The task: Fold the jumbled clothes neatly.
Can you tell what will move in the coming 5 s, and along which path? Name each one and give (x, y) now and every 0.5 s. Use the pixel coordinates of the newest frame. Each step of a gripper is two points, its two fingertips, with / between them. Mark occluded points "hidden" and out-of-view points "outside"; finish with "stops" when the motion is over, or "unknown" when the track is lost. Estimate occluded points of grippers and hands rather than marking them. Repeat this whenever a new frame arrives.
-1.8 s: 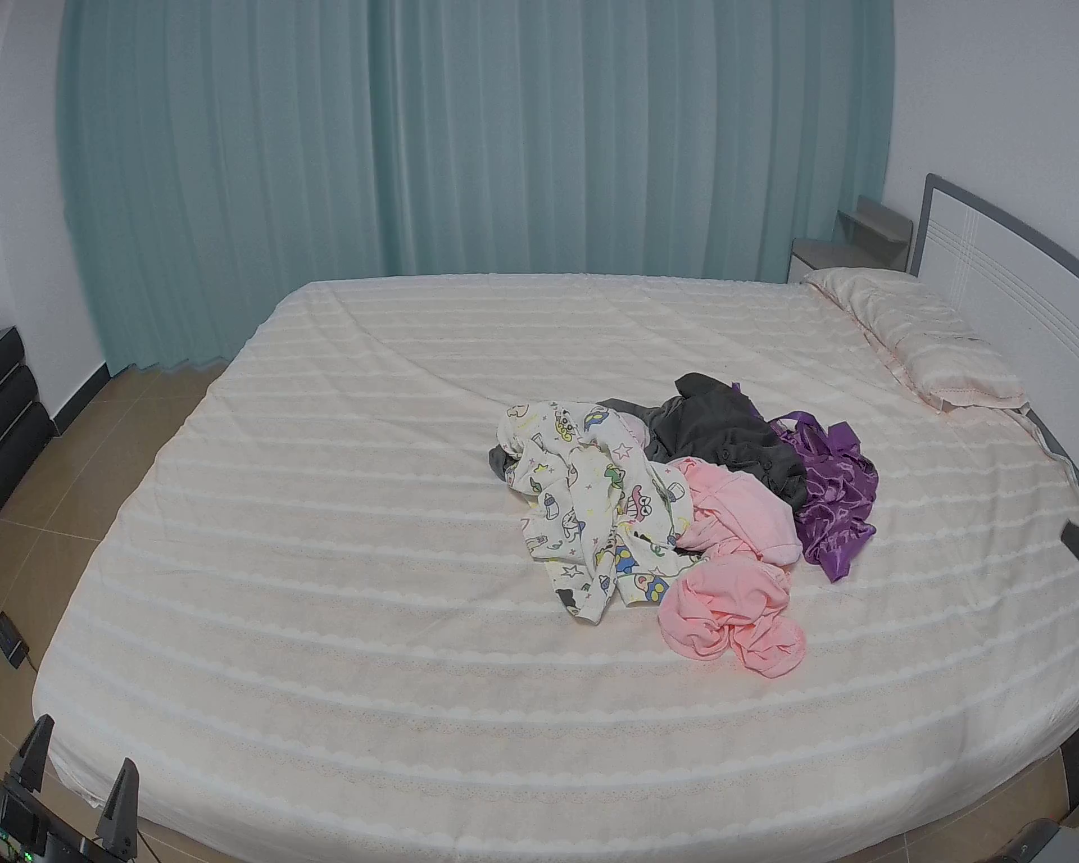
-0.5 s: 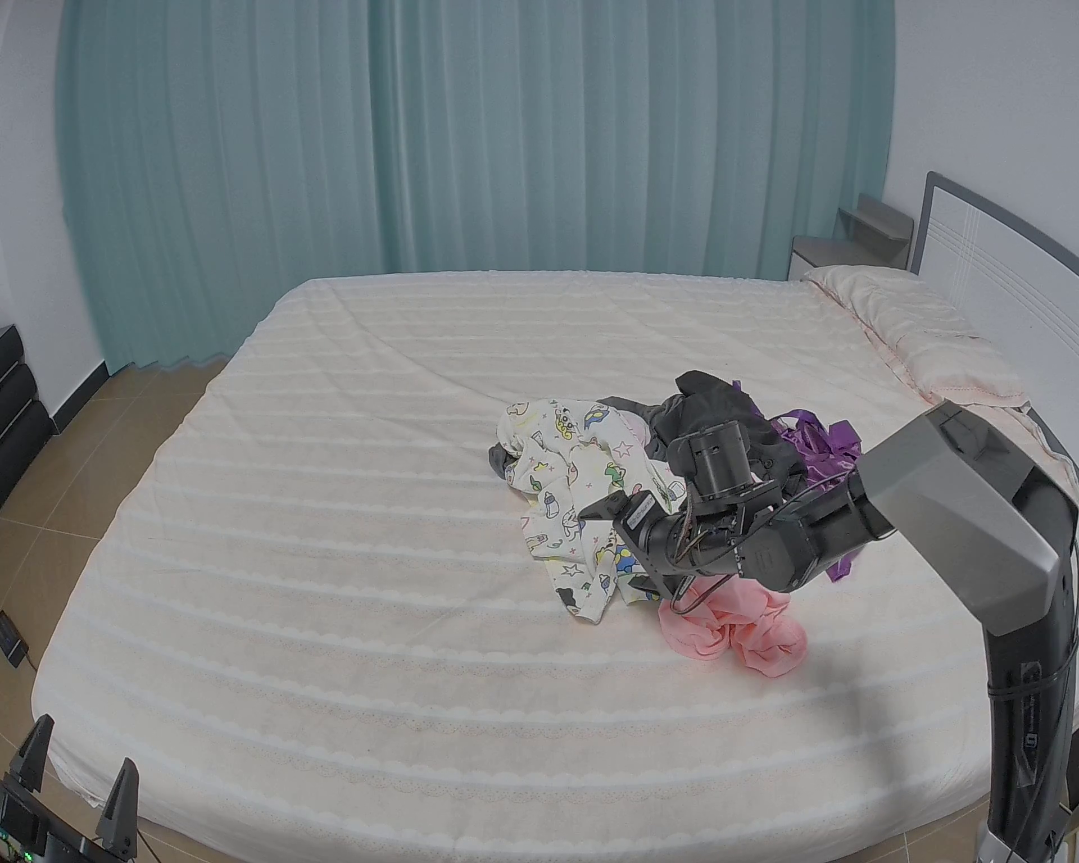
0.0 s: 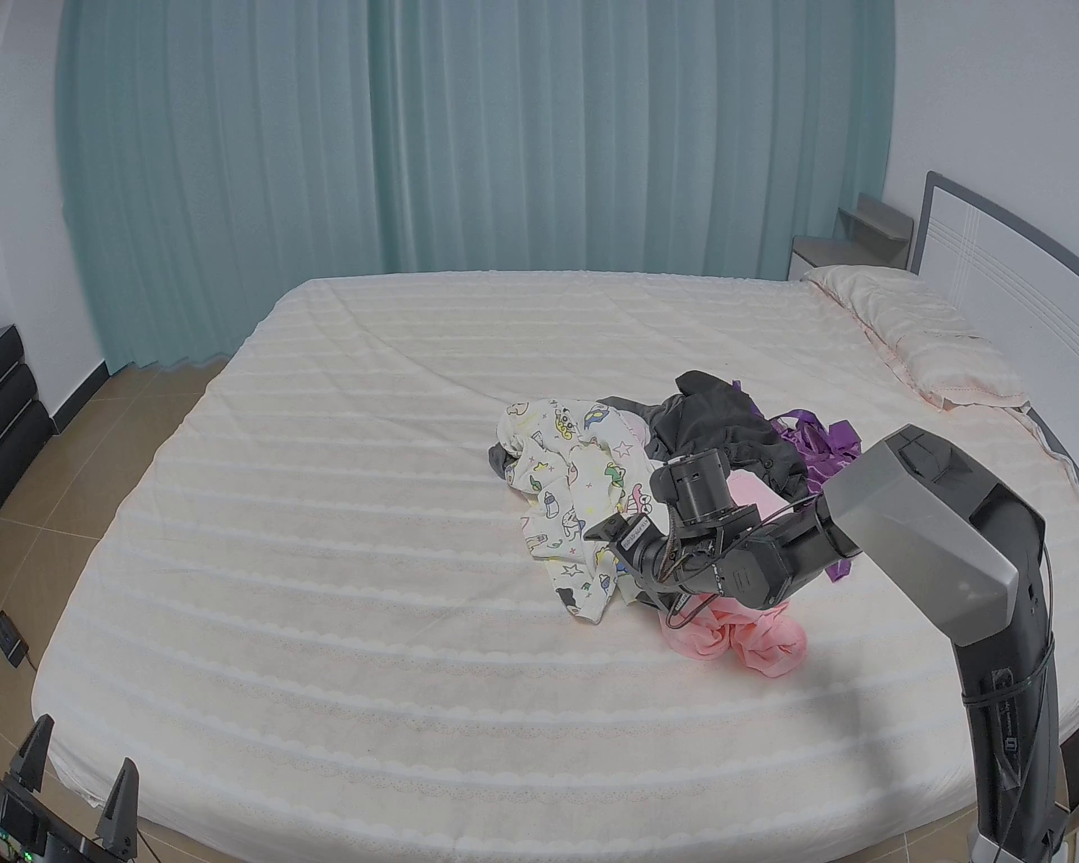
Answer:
white cartoon-print pajama shirt: (592, 502) (592, 502) (592, 501) (592, 500) (594, 519) (590, 555) (590, 555) (591, 554) (593, 553) (619, 568) (649, 560)
robot's left gripper: (52, 719)/(129, 761) (52, 719)/(129, 761) (52, 719)/(129, 761) (52, 719)/(129, 761) (52, 719)/(129, 761) (52, 719)/(129, 761) (52, 719)/(129, 761) (52, 719)/(129, 761) (52, 719)/(129, 761) (52, 716)/(134, 765) (34, 624)/(90, 683)
robot's right gripper: (591, 537)/(639, 594) (596, 548)/(648, 597) (599, 551)/(648, 596) (637, 572)/(640, 574) (646, 615)/(650, 617) (592, 696)/(671, 720) (621, 664)/(694, 689) (640, 671)/(646, 673) (667, 647)/(671, 649) (728, 534)/(732, 537) (756, 420)/(758, 424)

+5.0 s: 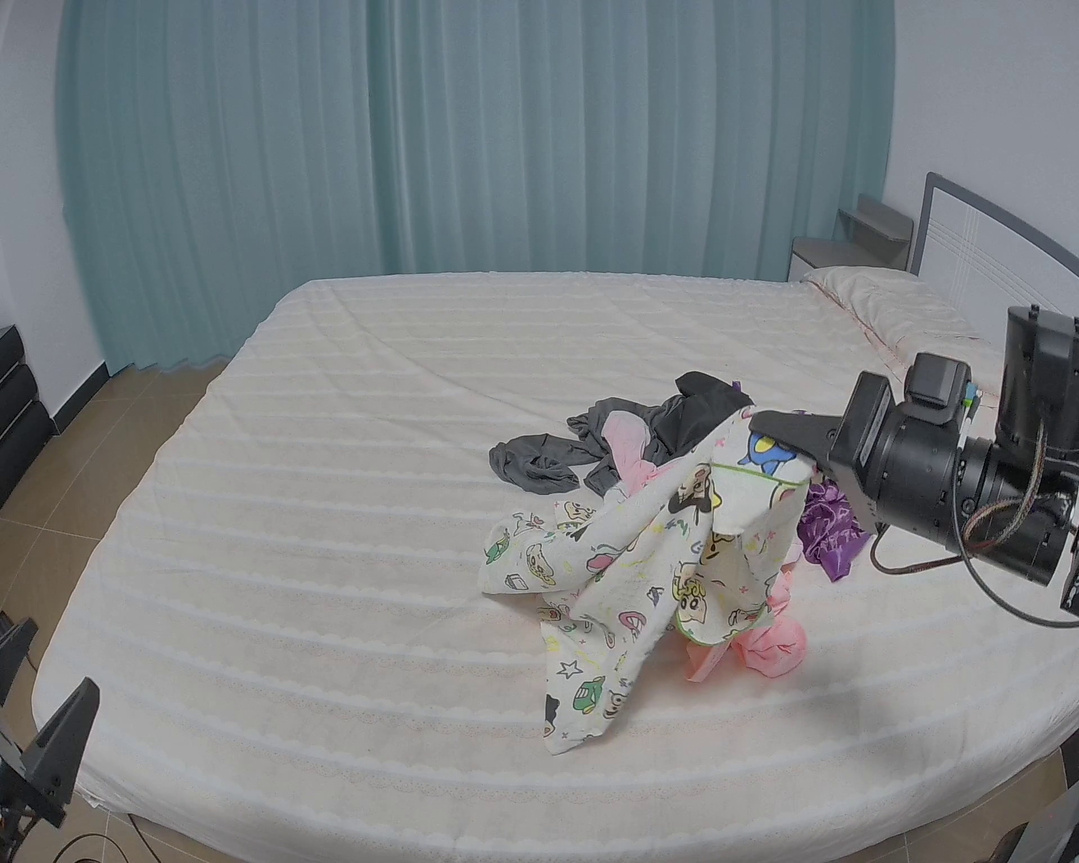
white cartoon-print pajama shirt: (651, 560) (654, 546) (658, 533) (661, 519) (662, 499) (652, 516) (633, 541) (597, 565) (597, 595) (600, 607) (589, 599)
robot's left gripper: (43, 617)/(98, 677) (236, 571)/(311, 620) (481, 599)/(572, 621) (595, 632)/(679, 638) (578, 652)/(645, 656) (537, 602)/(540, 601) (380, 387)/(384, 385) (361, 468)/(364, 466) (403, 557)/(407, 555) (403, 581)/(406, 579) (376, 560)/(378, 558)
robot's right gripper: (756, 409)/(758, 413) (744, 335)/(747, 340) (720, 317)/(722, 322) (686, 315)/(689, 320) (695, 284)/(698, 289) (748, 347)/(750, 351) (775, 360)/(778, 365) (750, 441)/(752, 445) (707, 523)/(709, 527) (720, 523)/(722, 527) (721, 524)/(722, 528)

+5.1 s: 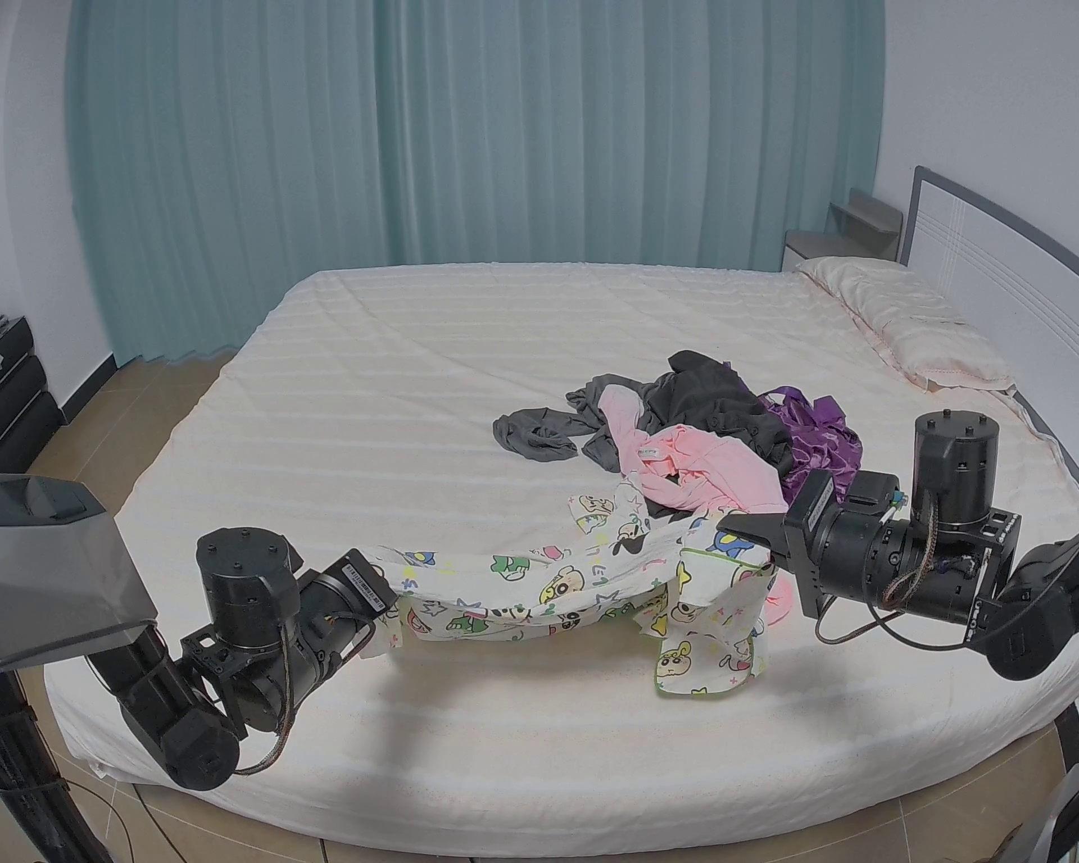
white cartoon-print pajama shirt: (587, 598) (597, 595) (604, 596) (611, 598) (615, 597) (614, 595) (648, 623) (658, 648) (631, 640) (607, 608) (593, 603)
robot's left gripper: (373, 559)/(376, 557) (363, 554)/(366, 552) (361, 548)/(364, 546) (357, 547)/(360, 545) (358, 548)/(361, 546) (346, 563)/(349, 561) (299, 548)/(302, 546) (218, 509)/(221, 508) (278, 518)/(282, 516) (350, 456)/(354, 454) (386, 434)/(389, 432)
robot's right gripper: (721, 523)/(723, 528) (719, 522)/(721, 526) (719, 509)/(721, 513) (720, 507)/(721, 511) (726, 505)/(727, 509) (774, 498)/(775, 502) (931, 493)/(928, 497) outside (993, 383)/(991, 388) (857, 409)/(858, 413) (812, 380)/(814, 383)

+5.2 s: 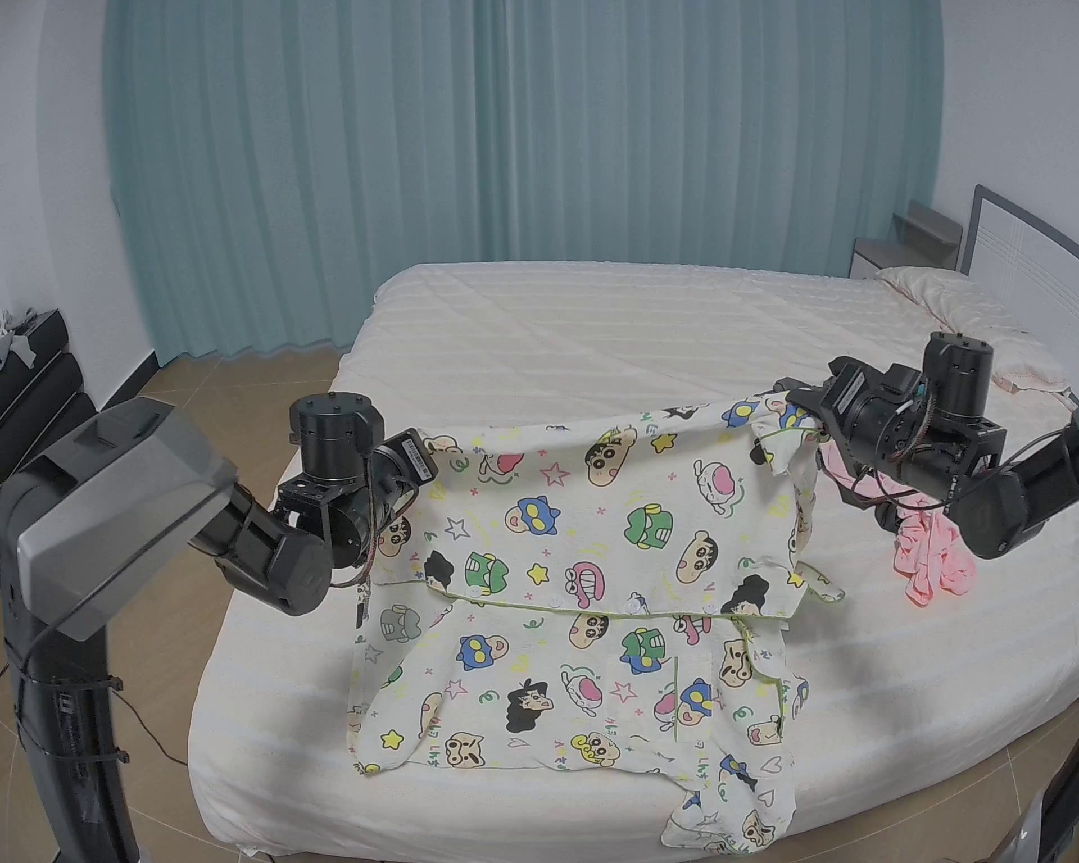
white cartoon-print pajama shirt: (590, 609) (574, 624) (569, 646) stops
robot's left gripper: (399, 449)/(402, 448) (393, 475)/(396, 473) (333, 489)/(390, 460) (298, 489)/(351, 455) (293, 557)/(344, 515) (295, 618)/(338, 568) (298, 629)/(339, 578) (297, 637)/(338, 586) stops
robot's right gripper: (790, 401)/(791, 404) (753, 435)/(755, 438) (738, 406)/(756, 472) (759, 476)/(787, 534) (762, 512)/(792, 571) (711, 545)/(748, 601) (679, 515)/(719, 566) (690, 490)/(723, 547) (740, 566)/(786, 602) (763, 622)/(818, 638) (728, 645)/(790, 648)

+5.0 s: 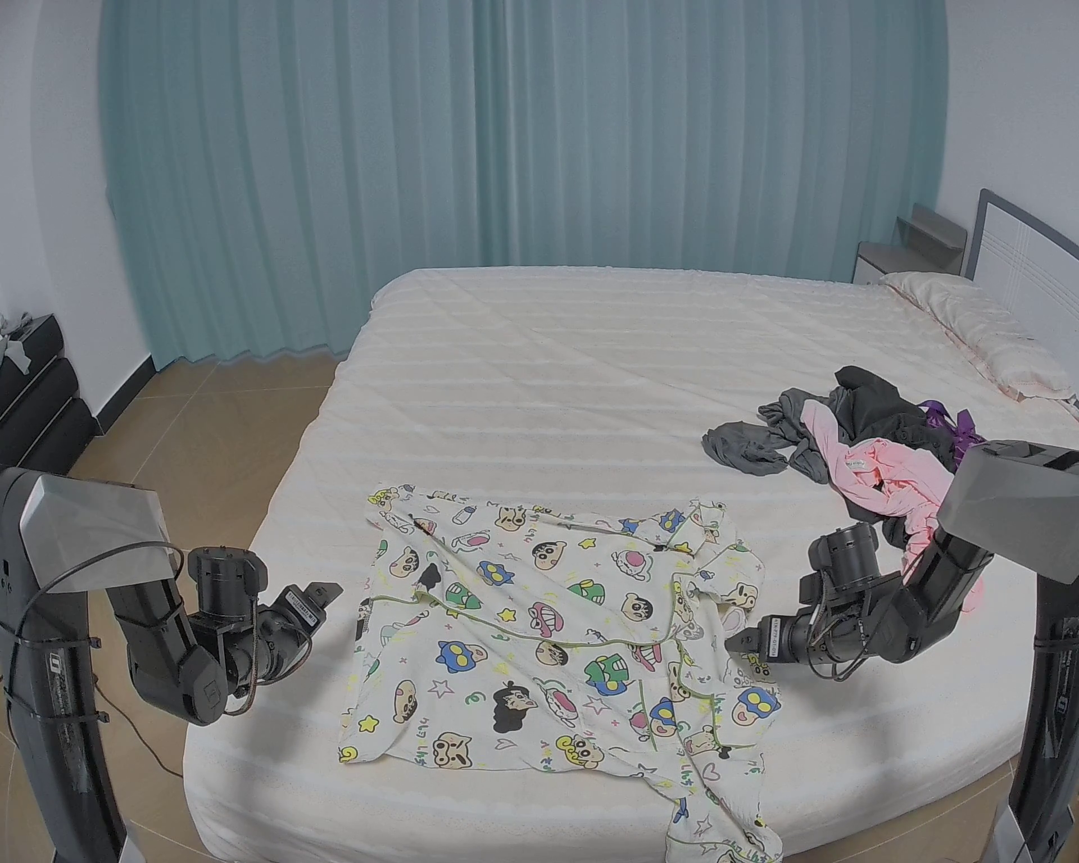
white cartoon-print pajama shirt: (568, 647) (568, 647) (573, 647) (605, 647) (628, 647) (632, 649) (632, 649) (624, 609) (620, 588) stops
robot's left gripper: (295, 641)/(337, 591) (295, 642)/(337, 592) (295, 643)/(337, 593) (297, 648)/(340, 599) (311, 664)/(356, 618) (322, 700)/(378, 668) (318, 719)/(377, 693) (322, 735)/(384, 711) (323, 732)/(384, 708) (323, 731)/(384, 707) (330, 724)/(390, 699)
robot's right gripper: (728, 645)/(790, 648) (733, 658)/(754, 659) (766, 645)/(770, 646) (846, 618)/(850, 619) (864, 572)/(867, 574) (847, 560)/(895, 584) (846, 619)/(890, 649) (797, 725)/(852, 736) (745, 729)/(810, 730) (765, 743)/(777, 743) (806, 733)/(809, 733)

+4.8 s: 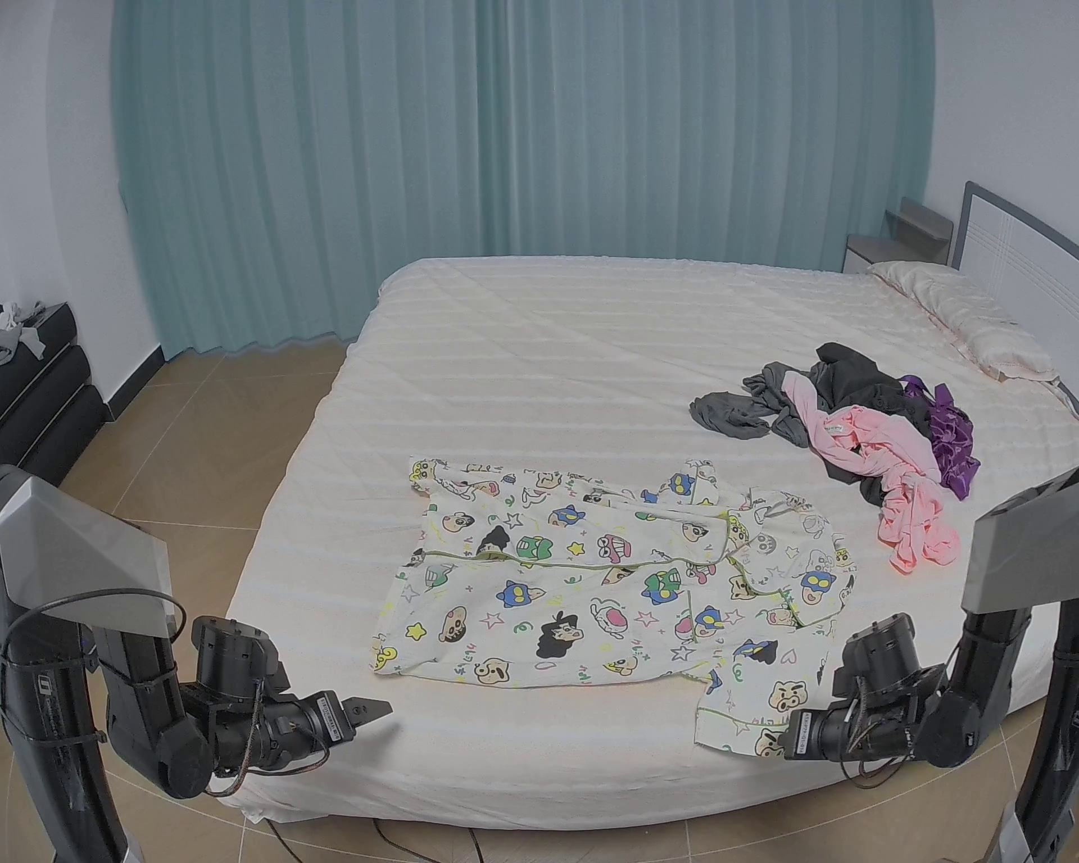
white cartoon-print pajama shirt: (622, 588) (631, 593) (636, 592) (634, 593) (632, 593) (631, 595) (631, 595) (631, 595) (627, 600) (618, 612) (609, 624)
robot's left gripper: (326, 732)/(387, 708) (347, 679)/(403, 645) (375, 635)/(437, 615) (411, 627)/(422, 625) (399, 606)/(402, 605) (349, 603)/(409, 586) (348, 653)/(405, 642) (375, 659)/(438, 654) (393, 671)/(396, 671) (368, 708)/(371, 708) (350, 735)/(354, 735)
robot's right gripper: (783, 737)/(787, 737) (843, 737)/(846, 737) (863, 708)/(865, 709) (859, 712)/(861, 712) (858, 717)/(861, 718) (857, 719)/(860, 719) (856, 720)/(859, 721) (855, 720)/(858, 721) (855, 722)/(858, 722) (858, 739)/(860, 739) (853, 776)/(856, 775)

